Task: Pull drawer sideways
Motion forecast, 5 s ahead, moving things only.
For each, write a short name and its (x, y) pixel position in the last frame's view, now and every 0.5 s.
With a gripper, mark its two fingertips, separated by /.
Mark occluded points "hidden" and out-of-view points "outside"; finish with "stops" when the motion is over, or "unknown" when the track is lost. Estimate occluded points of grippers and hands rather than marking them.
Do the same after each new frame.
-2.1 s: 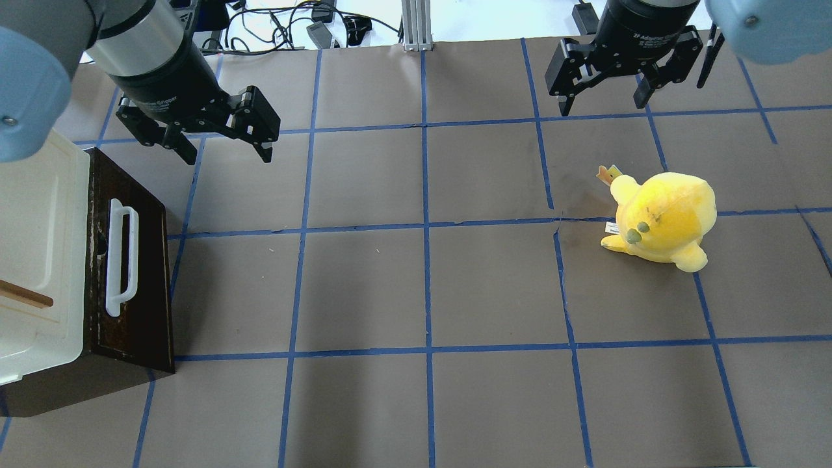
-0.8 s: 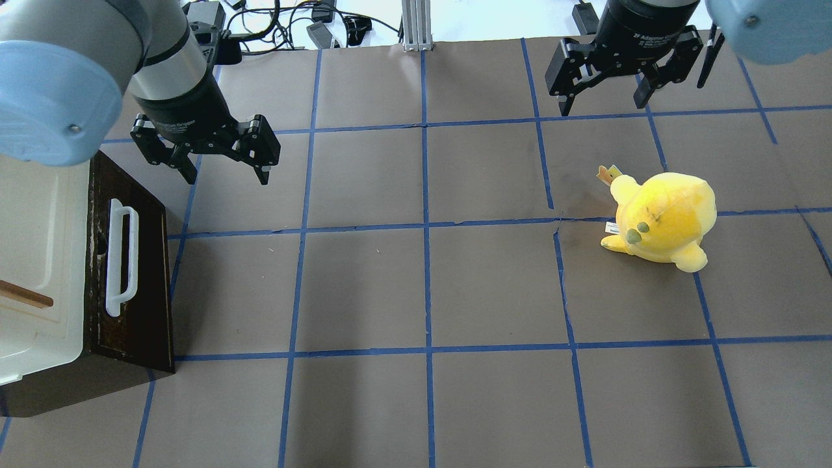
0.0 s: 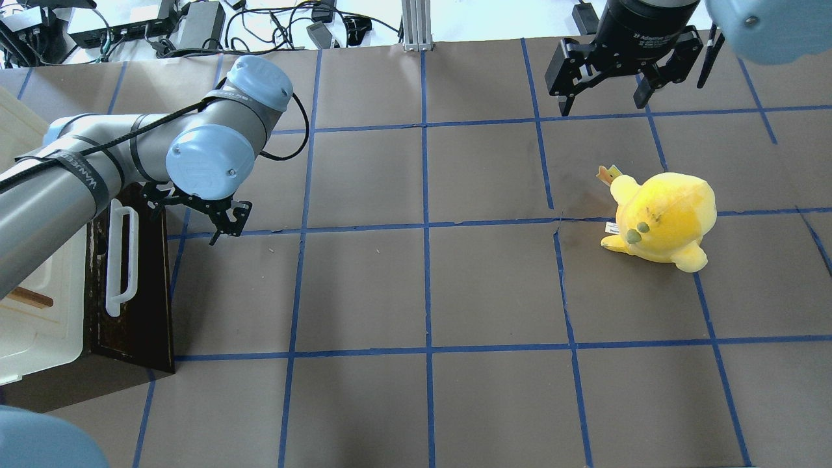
robot's left gripper: (158, 220)/(212, 241) (139, 219)/(186, 249) (131, 231)/(176, 257) (122, 247)/(167, 275) (111, 251)/(147, 274) (114, 256)/(136, 271) (121, 259)/(133, 267) (121, 255)/(132, 263) (123, 251)/(135, 259) (130, 250)/(141, 258) (136, 249)/(146, 257)

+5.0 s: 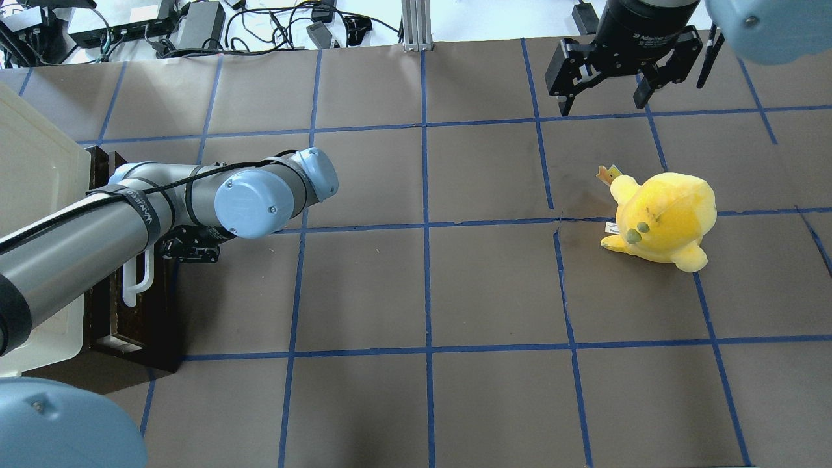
dark wooden drawer with white handle: (95, 254) (98, 253) (102, 252) (103, 252) (109, 251) (113, 251) (118, 251) (121, 250) (125, 250) (131, 250) (134, 250)
robot's left gripper: (135, 249)/(146, 257) (138, 248)/(149, 256) (142, 247)/(153, 255) (144, 245)/(155, 253) (152, 244)/(162, 252) (157, 243)/(167, 251) (161, 242)/(171, 251) (166, 242)/(175, 250) (171, 239)/(180, 248) (176, 239)/(185, 247) (179, 239)/(188, 248)

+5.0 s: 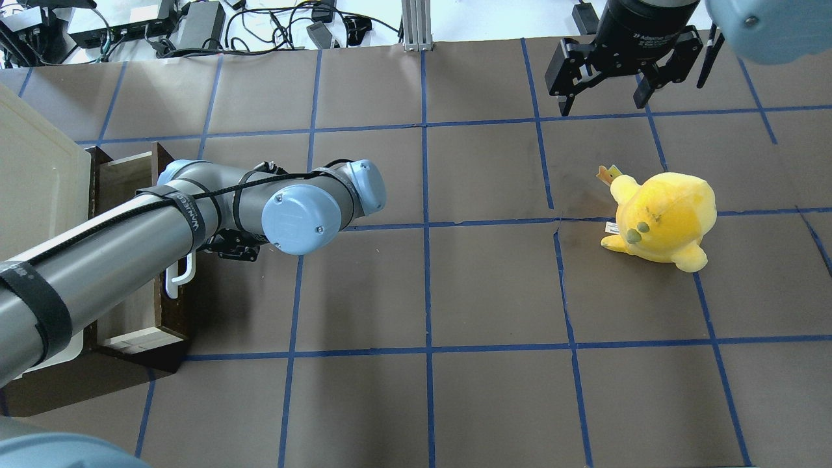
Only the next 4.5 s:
robot's left gripper: (178, 239)/(188, 248) (180, 239)/(189, 248) (181, 239)/(190, 248) (186, 236)/(195, 245) (185, 231)/(201, 246) (180, 212)/(219, 247) (192, 180)/(245, 218) (203, 195)/(271, 212) (194, 174)/(264, 174) (209, 168)/(277, 166)

